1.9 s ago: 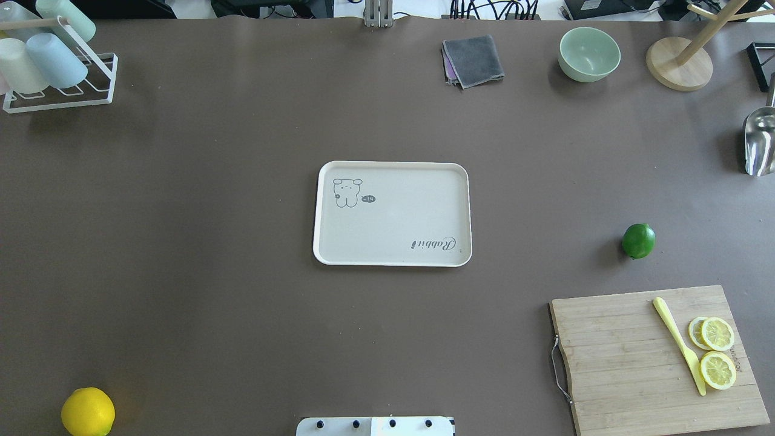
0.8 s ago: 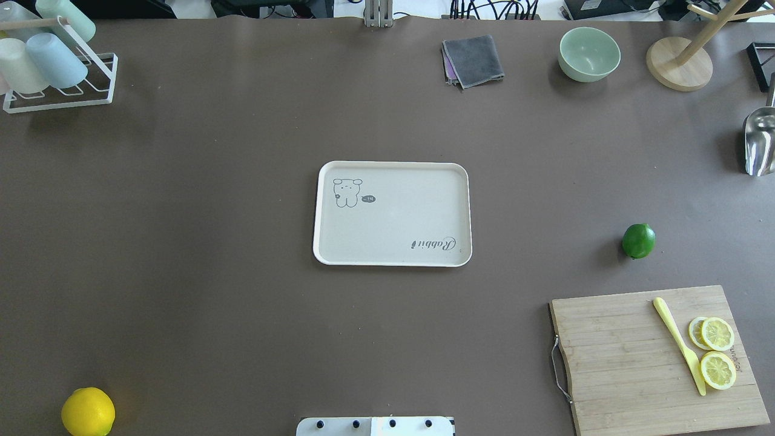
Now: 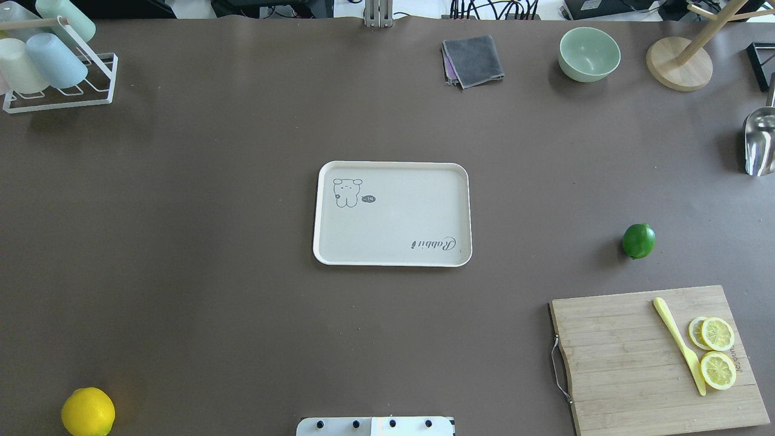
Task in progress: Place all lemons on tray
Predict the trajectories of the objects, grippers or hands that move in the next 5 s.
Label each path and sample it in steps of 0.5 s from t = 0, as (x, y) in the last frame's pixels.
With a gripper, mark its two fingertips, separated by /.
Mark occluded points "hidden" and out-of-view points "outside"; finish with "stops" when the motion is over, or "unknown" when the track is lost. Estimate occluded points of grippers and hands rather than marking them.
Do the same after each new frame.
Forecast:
robot's left gripper: outside outside outside outside outside outside outside/(10, 157) outside/(11, 172) outside/(19, 192) outside/(27, 204) outside/(26, 207)
robot's right gripper: outside outside outside (768, 155)/outside (704, 158)/(749, 161) (642, 177)/(688, 186) (621, 201)/(667, 210) (622, 222)/(667, 229) (620, 230)/(666, 237) (618, 236)/(658, 242) (618, 230)/(646, 234)

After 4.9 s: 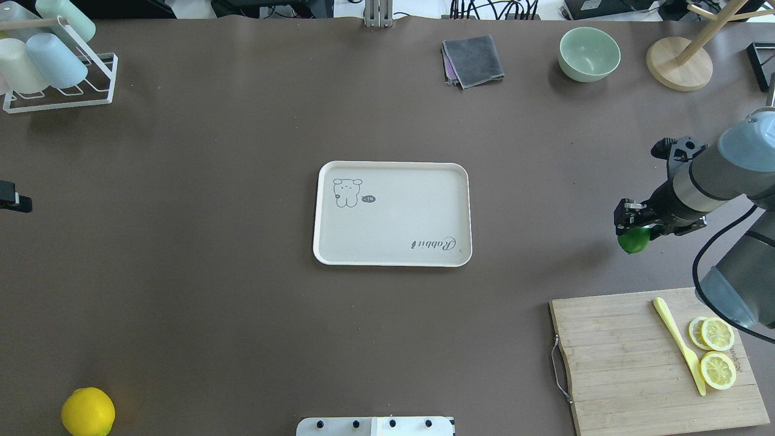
green lime: (633, 236) (632, 214) (615, 201) (605, 202) (596, 202) (585, 202) (558, 203) (539, 204) (526, 202) (514, 200) (502, 198)
robot's left gripper: outside/(27, 206) outside/(16, 223) outside/(13, 255) (1, 323)/(52, 292) (48, 357)/(96, 325) (54, 391)/(103, 356) (47, 406)/(96, 369) (53, 425)/(102, 388) outside/(111, 402) outside/(110, 403) (76, 428)/(111, 401)
robot's right gripper: (618, 233)/(646, 237) (617, 208)/(645, 214) (597, 194)/(625, 200) (580, 195)/(608, 199) (579, 195)/(606, 199) (570, 195)/(598, 198) (539, 199)/(567, 201) (519, 199)/(546, 200) (509, 197)/(536, 198) (500, 196)/(528, 197) (485, 195)/(512, 196)

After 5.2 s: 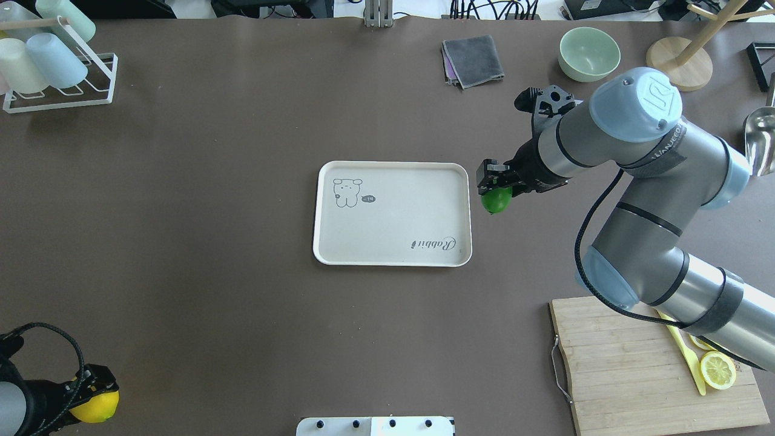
yellow lemon: (93, 400) (131, 329) (191, 275) (263, 231) (336, 187) (347, 184) (350, 186) (351, 192) (370, 190) (361, 194) (364, 187)
green lime: (496, 197) (494, 197) (482, 196) (465, 196) (449, 196) (443, 196) (439, 195) (438, 194) (431, 192) stops
robot's left gripper: (79, 416)/(112, 389) (98, 353)/(130, 328) (202, 265)/(229, 245) (285, 215)/(313, 198) (327, 191)/(355, 175) (348, 189)/(377, 174) (341, 195)/(383, 179) (261, 140)/(305, 131) (156, 102)/(201, 109) (57, 78)/(106, 89) outside/(34, 120)
robot's right gripper: (480, 192)/(508, 194) (475, 190)/(503, 193) (478, 189)/(505, 192) (467, 185)/(495, 187) (436, 191)/(462, 194) (423, 195)/(450, 198) (418, 175)/(459, 183) (474, 123)/(516, 132) (573, 121)/(614, 122) (659, 114)/(700, 112) (760, 145)/outside

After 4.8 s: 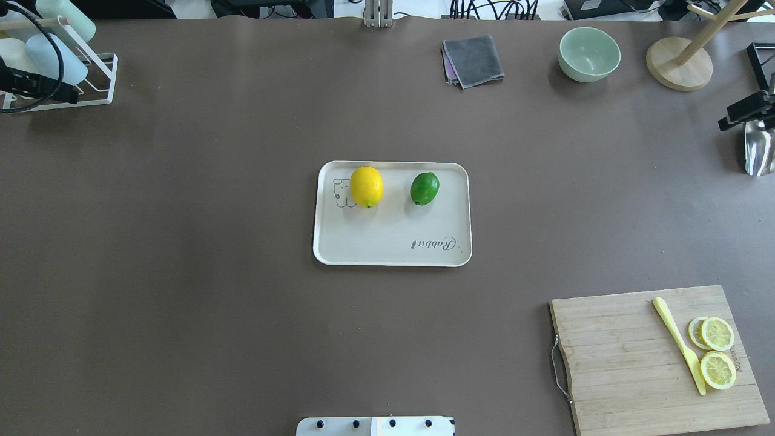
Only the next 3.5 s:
robot's left gripper: (20, 88)/(70, 98) outside outside outside outside outside outside outside
robot's right gripper: (722, 127)/(764, 125) outside outside outside outside stops

